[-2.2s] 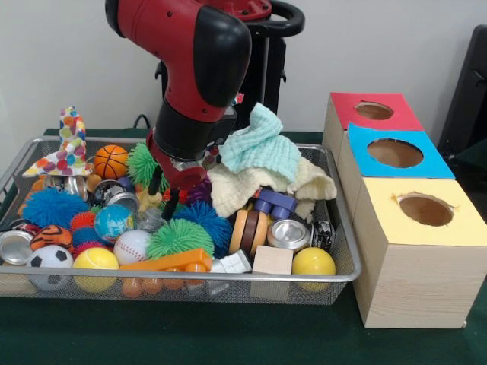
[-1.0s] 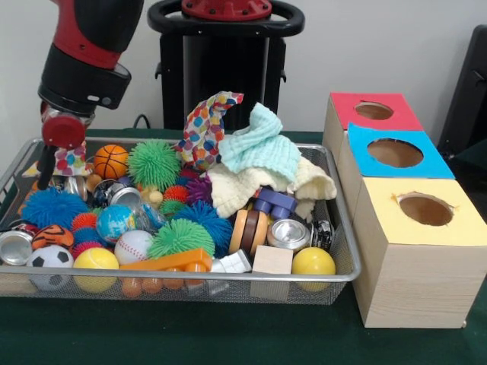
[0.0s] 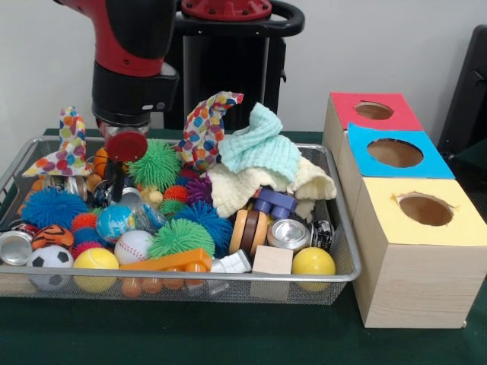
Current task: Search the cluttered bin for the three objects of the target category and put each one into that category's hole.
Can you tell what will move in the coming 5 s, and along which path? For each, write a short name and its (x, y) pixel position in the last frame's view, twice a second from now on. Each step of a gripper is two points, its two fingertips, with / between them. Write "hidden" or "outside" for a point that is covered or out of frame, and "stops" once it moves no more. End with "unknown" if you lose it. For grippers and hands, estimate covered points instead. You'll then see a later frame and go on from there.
gripper: (115, 192)/(108, 176) (63, 196)/(62, 180) outside outside (15, 231)/(12, 212) (61, 244)/(54, 224) (55, 217)/(51, 199) (77, 207)/(73, 189) (109, 220)/(104, 202) (119, 224)/(113, 206) (119, 224)/(113, 207)

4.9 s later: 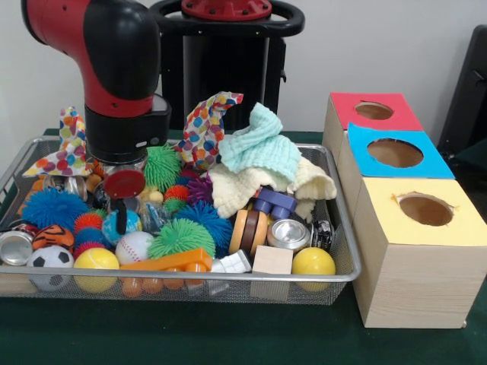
crushed clear plastic bottle: (154, 217) (157, 217) (163, 217) (164, 218) (165, 219) (167, 219) (169, 216) (174, 210) (174, 211) (176, 208) (182, 210)
globe ball: (122, 227) (126, 225) (131, 221) (131, 221) (130, 221) (130, 221) (130, 221) (130, 222) (127, 224) (125, 224) (129, 226)
gripper: (118, 225)/(112, 207) (127, 222)/(121, 205) (154, 222)/(146, 205) (156, 227)/(148, 210) (155, 233)/(148, 216) (157, 237)/(150, 220) (160, 241)/(156, 224) (167, 230)/(166, 212) (169, 233)/(168, 215) (166, 226)/(166, 207) (176, 235)/(176, 216)

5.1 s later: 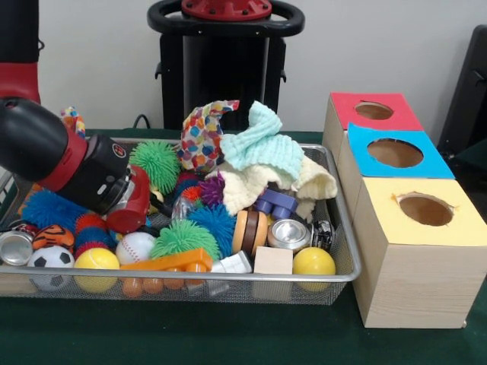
crushed clear plastic bottle: (183, 211) (188, 210) (192, 209) (193, 209) (195, 209) (201, 209) (202, 208) (205, 206) (214, 205) (241, 203) (257, 197)
polka-dot cloth: (204, 135) (199, 147) (199, 149) (199, 149) (199, 149) (199, 151) (199, 151) (199, 151) (199, 151) (200, 151) (209, 151)
polka-dot cloth: (65, 151) (65, 151) (65, 151) (65, 151) (65, 151) (65, 151) (65, 151) (65, 151) (67, 150) (80, 145) (96, 142)
blue spiky ball: (212, 229) (213, 230) (214, 230) (215, 230) (220, 231) (239, 234) (240, 234) (241, 234) stops
toy burger: (250, 233) (251, 233) (251, 233) (251, 233) (257, 233) (283, 234) stops
crushed silver can: (288, 237) (288, 237) (288, 237) (288, 237) (294, 233) (317, 218) stops
gripper: (178, 237)/(178, 219) (182, 235)/(182, 217) (185, 233)/(185, 214) (184, 232)/(185, 214) (184, 231)/(185, 215) (185, 224)/(185, 224) (185, 224)/(185, 224) (188, 216)/(188, 216) (190, 211)/(190, 211) (227, 199)/(227, 199) (251, 172)/(251, 172)

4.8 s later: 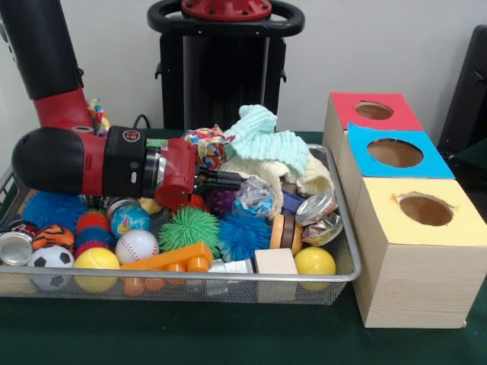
crushed clear plastic bottle: (253, 199) (262, 193) (254, 210) (254, 215) (254, 221) (250, 230) stops
mint green cloth: (266, 142) (266, 142) (266, 142) (266, 143) (266, 143) (263, 146) (260, 146) (258, 147) (245, 148) (246, 143) (259, 149)
cream cloth: (276, 177) (276, 177) (277, 177) (277, 177) (278, 177) (278, 179) (276, 179) (272, 180) (264, 182) (259, 182) (261, 186)
polka-dot cloth: (90, 143) (106, 141) (116, 142) (113, 142) (111, 147) (110, 148) stops
blue spiky ball: (244, 236) (243, 235) (243, 236) (241, 237) (239, 240) (237, 240) (237, 240) stops
gripper: (243, 179)/(243, 179) (265, 161)/(265, 161) (275, 159)/(275, 159) (274, 181)/(274, 181) (275, 186)/(275, 186) (272, 198)/(272, 198) (265, 200)/(265, 200) (251, 199)/(251, 199) (218, 196)/(218, 196) (211, 177)/(211, 177) (202, 163)/(202, 163)

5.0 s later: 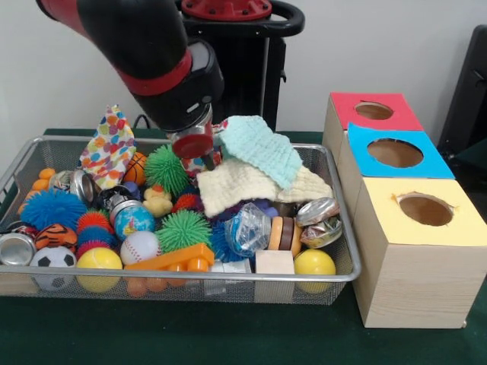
globe ball: (135, 223) (132, 227) (164, 212) stops
long orange toy brick: (171, 267) (180, 252) (189, 248) stops
crushed silver can: (320, 222) (320, 225) (320, 234) stops
gripper: (207, 159)/(207, 159) (105, 249)/(105, 249) (97, 260)/(97, 260) (95, 260)/(95, 260) (85, 257)/(85, 257) (70, 236)/(70, 236) (46, 178)/(46, 178) (87, 153)/(87, 153) (98, 179)/(98, 179) (122, 226)/(122, 226) (202, 250)/(202, 250)

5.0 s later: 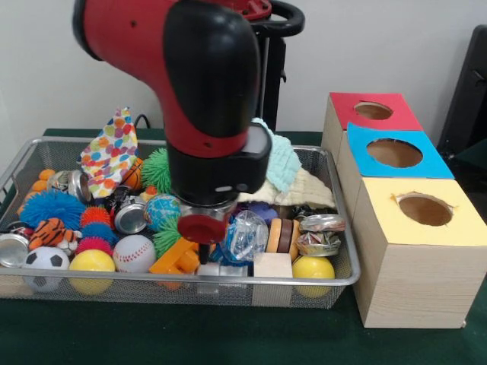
gripper: (202, 250)/(202, 250) (236, 256)/(236, 256) (233, 243)/(233, 243) (244, 222)/(244, 222) (275, 235)/(274, 228) (274, 244)/(273, 217) (256, 214)/(258, 189) (232, 226)/(235, 202) (202, 274)/(205, 250) (205, 279)/(209, 256) (245, 281)/(247, 258)

